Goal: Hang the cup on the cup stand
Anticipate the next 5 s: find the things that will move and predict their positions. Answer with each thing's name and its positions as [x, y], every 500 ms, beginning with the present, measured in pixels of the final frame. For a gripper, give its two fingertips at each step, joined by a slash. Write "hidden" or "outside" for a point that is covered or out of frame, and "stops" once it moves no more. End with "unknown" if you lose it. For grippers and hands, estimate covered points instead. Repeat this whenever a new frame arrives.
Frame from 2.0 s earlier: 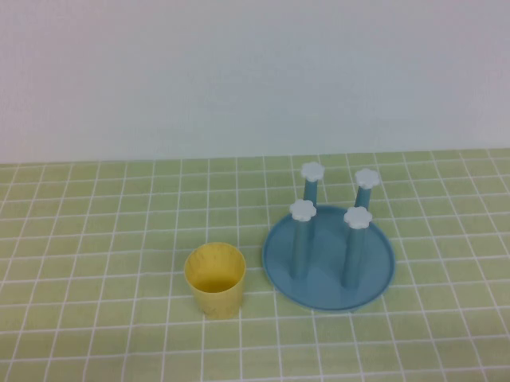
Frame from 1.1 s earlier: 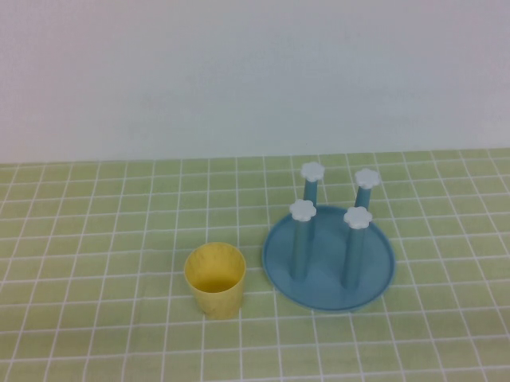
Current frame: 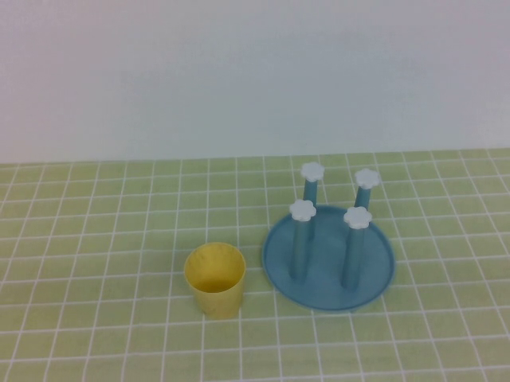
yellow plastic cup: [215, 280] [215, 280] [215, 280] [215, 280] [215, 280] [214, 281] [214, 259] [262, 205] [371, 204] [467, 286] [507, 315]
robot's left gripper: outside outside [51, 217]/[90, 215] [122, 192]/[155, 193] [158, 217]/[189, 223] [171, 244]/[200, 249] [187, 249]/[187, 249] [215, 148]/[215, 148] [388, 173]/[388, 173] [508, 256]/[508, 256] outside

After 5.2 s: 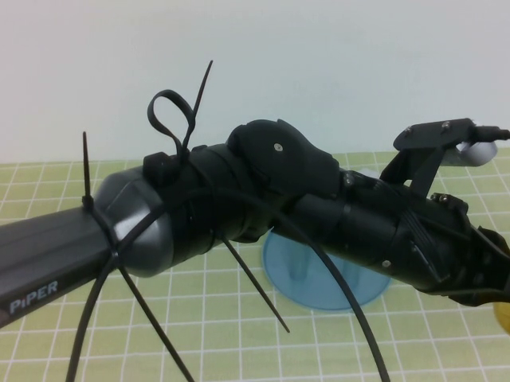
robot's left gripper: outside outside [465, 225]/[502, 228] [496, 216]/outside outside outside outside outside outside outside outside

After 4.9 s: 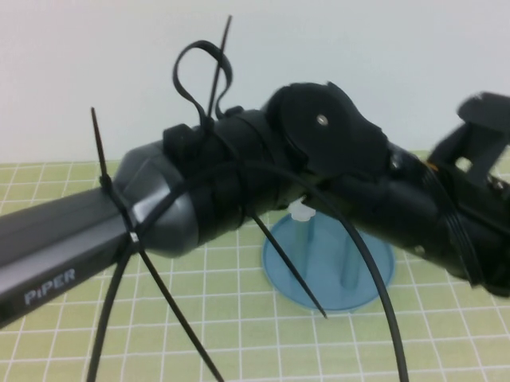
robot's left gripper: outside outside outside outside outside outside outside outside outside outside [472, 68]/[472, 68]

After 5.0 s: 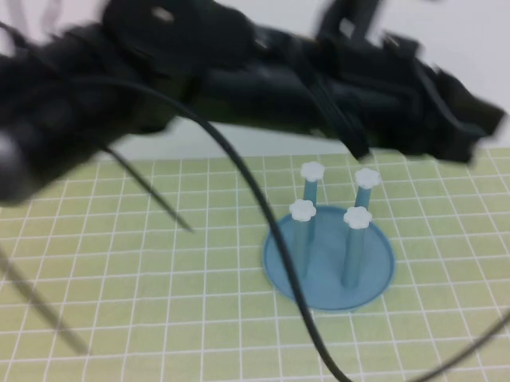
yellow plastic cup: hidden hidden [461, 97] [343, 103] [322, 138] [314, 160] [311, 174] [311, 184] [311, 189] stops
robot's left gripper: [472, 68]/[472, 68] [257, 51]/[257, 51] [123, 95]/[123, 95] [72, 103]/[72, 103] [70, 100]/[70, 100] [70, 99]/[70, 99] [24, 87]/[24, 87] outside outside outside outside
robot's right gripper: outside outside [442, 85]/[472, 77] [323, 101]/[350, 82] [301, 140]/[328, 117] [299, 160]/[325, 137] [290, 175]/[318, 149] [290, 173]/[319, 148] [289, 179]/[319, 153] [293, 164]/[324, 139] [329, 17]/outside

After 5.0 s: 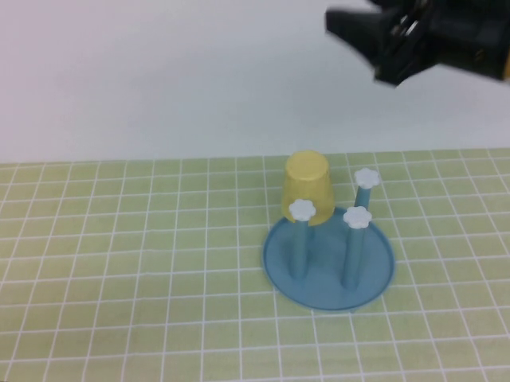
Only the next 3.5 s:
robot's right gripper: [329, 17]/outside outside outside outside outside outside outside outside

